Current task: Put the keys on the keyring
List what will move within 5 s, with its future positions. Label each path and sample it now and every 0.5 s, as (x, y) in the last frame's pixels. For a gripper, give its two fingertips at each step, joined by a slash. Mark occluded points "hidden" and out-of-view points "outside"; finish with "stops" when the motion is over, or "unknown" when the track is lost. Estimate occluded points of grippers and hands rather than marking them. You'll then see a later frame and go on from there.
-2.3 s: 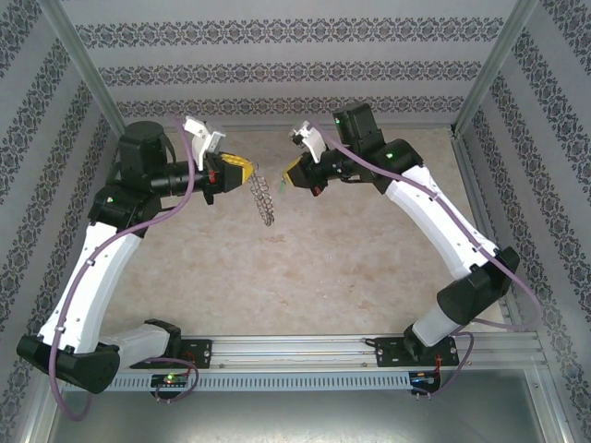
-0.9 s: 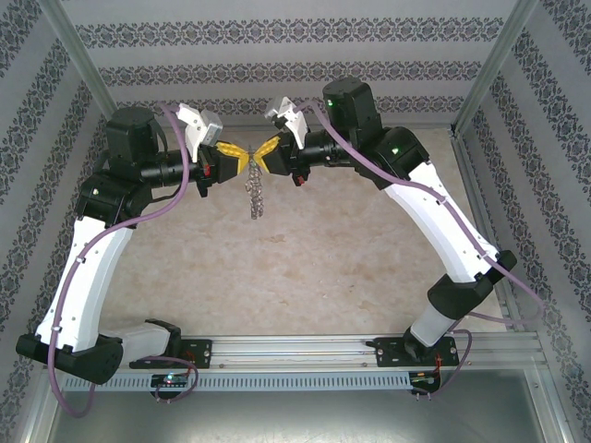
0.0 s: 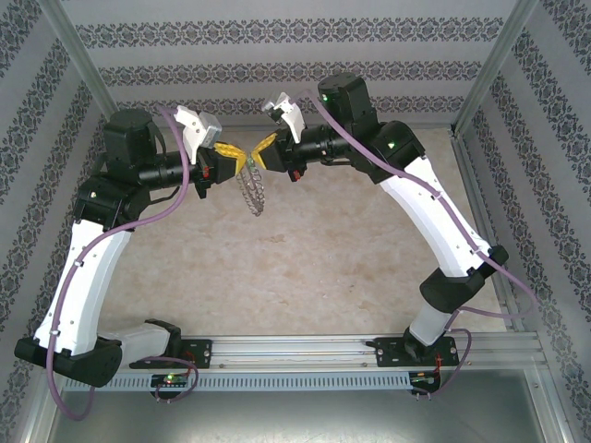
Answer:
metal ring plate with keyrings: (251, 186) (252, 186) (252, 186) (252, 185) (251, 181) (254, 182) (252, 179) (247, 175) (251, 169) (253, 163) (253, 161)
key with green tag: (252, 160) (252, 158) (251, 157) (251, 157) (253, 162) (253, 158) (255, 158) (252, 154) (253, 146) (256, 139) (254, 136)
robot's left gripper: (245, 157)/(245, 157) (244, 157)/(244, 157) (243, 155)/(243, 155) (242, 154)/(242, 154) (243, 152)/(243, 152) (243, 150)/(243, 150) (243, 147)/(243, 147) (240, 143)/(240, 143) (241, 136)/(241, 136) (242, 125)/(242, 125) (242, 123)/(242, 123)
robot's right gripper: (255, 156)/(255, 155) (257, 154)/(257, 153) (257, 153)/(257, 152) (255, 152)/(256, 152) (256, 153)/(260, 150) (258, 151)/(263, 146) (272, 141)/(277, 130) (261, 137)/(265, 129) (260, 134)/(263, 126) (255, 122)/(258, 115) (254, 116)/(256, 113)

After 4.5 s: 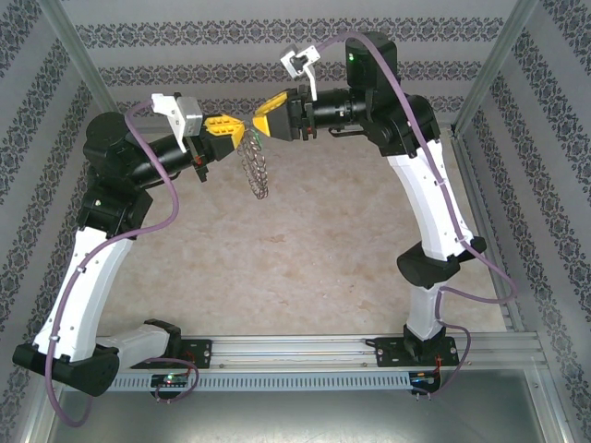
metal ring plate with keyrings: (253, 163) (253, 161) (251, 160) (247, 159) (249, 159) (250, 157) (253, 156) (250, 157) (253, 163) (269, 180) (258, 200)
key with green tag: (256, 139) (254, 136) (252, 135) (251, 137) (253, 138) (255, 137) (259, 137) (259, 138) (258, 143) (274, 164) (270, 185)
robot's left gripper: (242, 126)/(242, 126) (242, 123)/(242, 123) (242, 122)/(242, 122) (241, 120)/(241, 120) (241, 119)/(241, 119) (241, 116)/(241, 116) (244, 115)/(244, 115) (243, 115)/(243, 115) (242, 112)/(245, 119) (233, 134)/(240, 151) (254, 157)/(260, 174)
robot's right gripper: (256, 122)/(259, 116) (254, 116)/(256, 113) (254, 117)/(255, 115) (249, 124)/(249, 122) (255, 124)/(260, 118) (262, 129)/(266, 114) (254, 131)/(256, 119) (249, 124)/(249, 123) (251, 126)/(251, 125) (269, 152)/(270, 151) (265, 172)/(265, 171)

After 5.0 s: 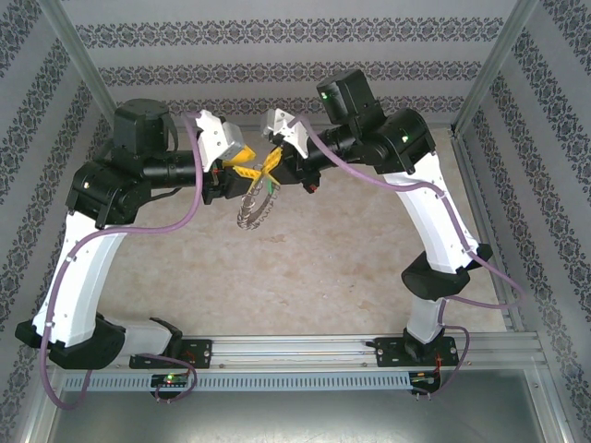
metal ring plate with keyrings: (258, 200) (258, 204) (261, 207) (265, 207) (266, 205) (265, 202) (266, 198) (264, 195) (262, 191) (262, 186) (262, 182)
key with green tag: (270, 185) (269, 188) (270, 190) (271, 188) (270, 184) (268, 177) (268, 173) (267, 169) (266, 167) stops
robot's left gripper: (255, 158)/(260, 174) (257, 165)/(260, 176) (261, 171)/(263, 178) (264, 175)/(264, 175) (261, 167)/(261, 167) (260, 164)/(260, 164) (261, 162)/(261, 162) (260, 159)/(260, 159) (257, 150)/(257, 150) (256, 142)/(256, 142) (257, 141)/(257, 141)
robot's right gripper: (264, 173)/(265, 172) (264, 177)/(265, 176) (264, 180)/(264, 179) (266, 182)/(266, 177) (272, 181)/(273, 171) (270, 173)/(271, 165) (271, 167)/(271, 166) (269, 166)/(269, 165) (266, 170)/(268, 163) (276, 159)/(281, 141) (268, 150)/(272, 132)

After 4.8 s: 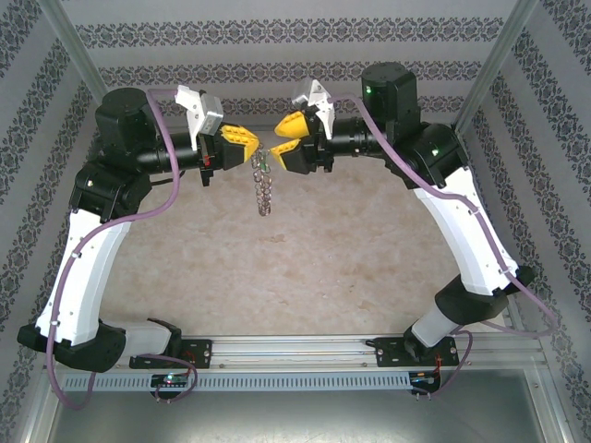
metal ring plate with keyrings: (262, 183) (262, 181) (261, 180) (259, 180) (259, 182) (257, 189) (258, 193) (260, 196) (260, 198) stops
key with green tag: (266, 164) (265, 162) (264, 159) (264, 157) (266, 159) (268, 167) (269, 172) (269, 177) (270, 180) (272, 182) (273, 185)
robot's left gripper: (257, 142)/(257, 142) (257, 139)/(257, 139) (256, 137)/(256, 137) (256, 136)/(256, 136) (250, 130)/(256, 145) (242, 138)/(249, 154) (256, 153)/(261, 167) (257, 157)/(261, 170) stops
robot's right gripper: (272, 152)/(277, 133) (262, 149)/(264, 136) (262, 151)/(262, 146) (261, 148)/(261, 146) (264, 144)/(264, 143) (264, 161)/(264, 160) (264, 165)/(264, 164) (262, 170)/(262, 169) (264, 173)/(264, 172) (265, 177)/(266, 176) (267, 178)/(267, 177)

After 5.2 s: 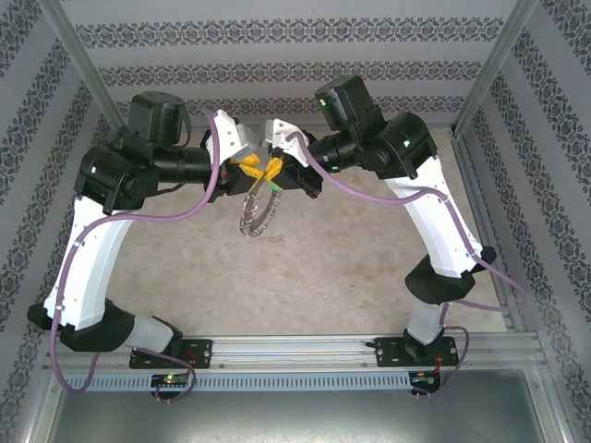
metal ring plate with keyrings: (260, 207) (264, 204) (267, 208) (270, 205) (273, 199) (277, 186) (276, 180) (277, 163) (267, 153) stops
key with green tag: (273, 186) (274, 186) (274, 187) (275, 184) (278, 177) (284, 162) (278, 161) (275, 140) (272, 126) stops
robot's left gripper: (258, 164)/(262, 175) (260, 166)/(262, 175) (261, 168)/(264, 177) (265, 175)/(265, 176) (265, 174)/(265, 174) (270, 152)/(270, 152) (267, 147)/(267, 147) (267, 128)/(267, 128) (262, 112)/(262, 112) stops
robot's right gripper: (267, 179)/(267, 178) (268, 179)/(269, 178) (269, 182)/(269, 181) (270, 180)/(270, 179) (270, 181)/(271, 173) (283, 155)/(284, 148) (284, 137)/(286, 128) (273, 124)/(275, 119) (276, 106)/(278, 102) (269, 106)/(271, 103) (268, 112)/(271, 107)

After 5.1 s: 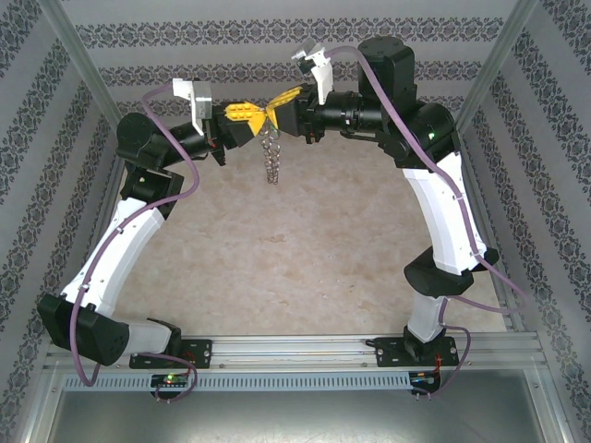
metal ring plate with keyrings: (271, 150) (272, 156) (272, 158) (274, 159) (271, 158) (271, 160) (272, 163) (272, 165) (271, 163) (268, 162) (267, 160)
key with green tag: (273, 123) (274, 128) (272, 132) (272, 132) (273, 134) (272, 136) stops
robot's left gripper: (263, 113)/(263, 113) (265, 120)/(265, 120) (265, 122)/(265, 122) (266, 124)/(266, 124) (264, 124)/(264, 124) (264, 128)/(264, 128) (264, 129)/(264, 129) (264, 129)/(264, 129) (264, 129)/(264, 129) (264, 127)/(264, 127) (263, 121)/(263, 121)
robot's right gripper: (268, 112)/(271, 107) (270, 115)/(274, 111) (266, 127)/(269, 124) (269, 128)/(270, 127) (276, 129)/(276, 129) (269, 132)/(281, 120) (267, 126)/(276, 116) (268, 130)/(271, 128) (273, 128)/(273, 128) (274, 130)/(274, 129) (270, 134)/(274, 133)

